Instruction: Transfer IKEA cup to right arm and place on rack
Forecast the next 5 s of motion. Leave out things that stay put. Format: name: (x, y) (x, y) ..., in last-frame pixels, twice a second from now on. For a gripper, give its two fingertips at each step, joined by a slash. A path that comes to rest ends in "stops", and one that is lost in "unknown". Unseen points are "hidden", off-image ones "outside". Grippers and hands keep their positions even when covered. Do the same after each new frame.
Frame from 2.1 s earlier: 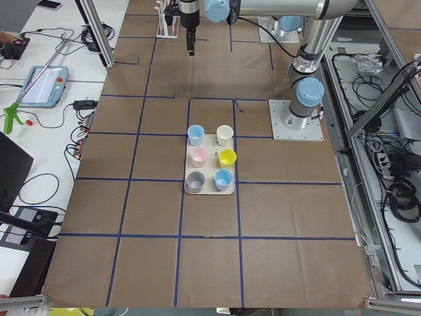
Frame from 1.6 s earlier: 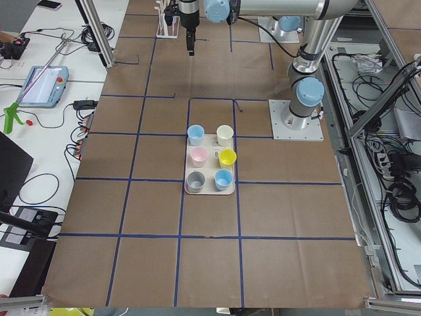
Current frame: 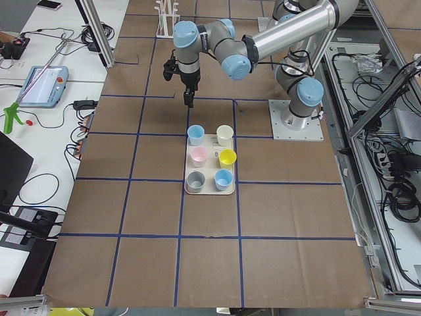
light blue cup: (195, 135) (195, 135) (195, 135) (195, 135) (195, 135) (193, 131) (187, 120) (180, 109) (169, 93) (158, 78) (159, 65)
robot's left gripper: (191, 107)/(196, 91) (197, 120)/(200, 106) (199, 131)/(200, 116) (199, 135)/(201, 121) (198, 136)/(200, 122) (198, 130)/(198, 129) (196, 120)/(196, 120) (182, 102)/(182, 102) (161, 83)/(161, 82) (156, 70)/(156, 70) (168, 53)/(169, 53)
robot's right gripper: outside outside outside outside outside outside outside outside (194, 6)/(194, 5) (183, 12)/(186, 17) (181, 3)/(186, 16)

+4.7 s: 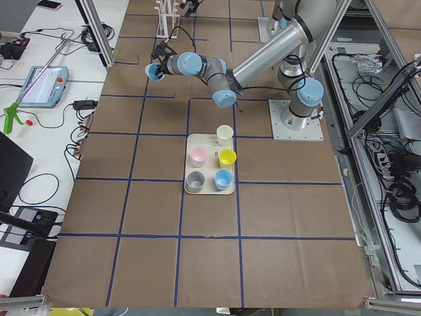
light blue cup: (154, 72) (162, 60) (169, 49) (175, 39) stops
robot's left gripper: (159, 66)/(160, 66) (174, 44)/(175, 43) (184, 35)/(185, 35) (182, 36)/(183, 36) stops
robot's right gripper: (181, 9)/(186, 18) outside/(185, 14) outside/(185, 17) (178, 13)/(185, 28) (174, 13)/(181, 28) (173, 25)/(181, 39) (173, 29)/(181, 44) (170, 32)/(178, 46) (170, 33)/(177, 47) stops

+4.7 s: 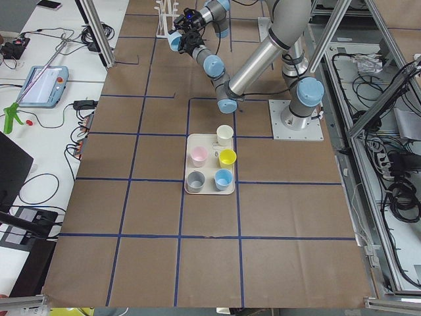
light blue cup: (175, 41) (172, 36) (169, 32) (165, 26) (158, 11) hidden hidden hidden hidden (156, 5) (157, 9)
robot's left gripper: (182, 36)/(182, 36) (178, 38)/(184, 33) (173, 45)/(186, 32) (170, 54)/(182, 40) (160, 62)/(168, 45) (161, 61)/(164, 44) (180, 62)/(178, 47) (196, 57)/(194, 44) (202, 62)/(200, 49) (209, 77)/(208, 63) (219, 102)/(219, 86)
robot's right gripper: (170, 35)/(175, 46) (169, 35)/(175, 45) (166, 30)/(171, 41) (159, 19)/(163, 29) (153, 6)/(156, 9) outside outside outside outside (152, 3)/outside (152, 4)/outside

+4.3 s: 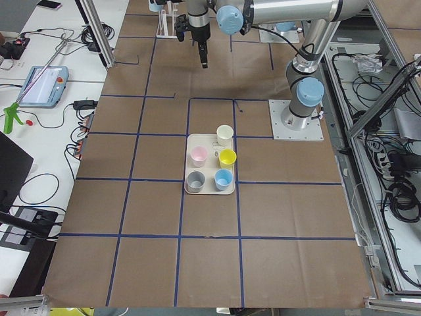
light blue cup: (156, 3) (156, 7) (157, 12) stops
cream cup: (225, 135) (225, 135) (225, 135) (225, 135) (225, 135) (225, 135) (224, 136) (223, 133) (221, 127) (207, 121) (179, 113)
robot's left gripper: (205, 68)/(204, 55) (214, 90)/(214, 76) (224, 110)/(224, 94) (226, 117)/(226, 102) (228, 127)/(227, 111) (225, 132)/(225, 117) (225, 135)/(225, 121) (226, 132)/(226, 127) (224, 127)/(224, 126) (213, 108)/(213, 108) (182, 103)/(182, 102)
robot's right gripper: (151, 1)/outside (152, 3)/outside (152, 3)/outside outside outside outside outside outside/(158, 4) outside/(160, 14) (158, 12)/(163, 25) (160, 15)/(165, 28)

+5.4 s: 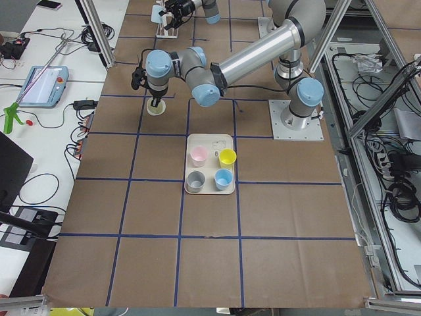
cream cup: (156, 107) (151, 88) (146, 69) (154, 61) (162, 54) (168, 47) (168, 43) stops
robot's left gripper: (160, 101)/(160, 100) (149, 86)/(149, 86) (155, 62)/(155, 61) (172, 43)/(172, 43) (177, 43)/(177, 43) (173, 43)/(174, 43) (174, 40)/(174, 40) stops
robot's right gripper: (160, 16)/(165, 29) (160, 17)/(165, 30) (162, 17)/(168, 31) (162, 15)/(169, 30) (160, 12)/(167, 28) (164, 21)/(171, 37) (166, 30)/(174, 44) (165, 29)/(173, 44) (163, 29)/(172, 45) (162, 32)/(171, 47) (162, 33)/(171, 48)

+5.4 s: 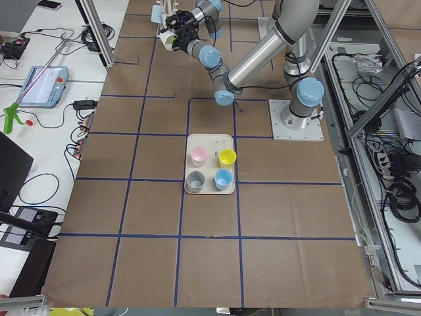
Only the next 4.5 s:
cream cup: (169, 41) (169, 41) (168, 38) (166, 35) (161, 26) (155, 12) (153, 1) hidden hidden hidden
robot's left gripper: (175, 37)/(176, 36) (175, 36)/(176, 36) (173, 37)/(178, 34) (169, 44)/(182, 34) (173, 55)/(185, 42) (170, 62)/(178, 46) (170, 59)/(173, 43) (182, 53)/(183, 39) (195, 55)/(195, 41) (198, 56)/(198, 43)
robot's right gripper: (162, 34)/(170, 48) (162, 36)/(168, 47) (162, 36)/(168, 47) (160, 33)/(167, 45) (153, 21)/(159, 32) (149, 10)/(152, 15) outside outside outside outside

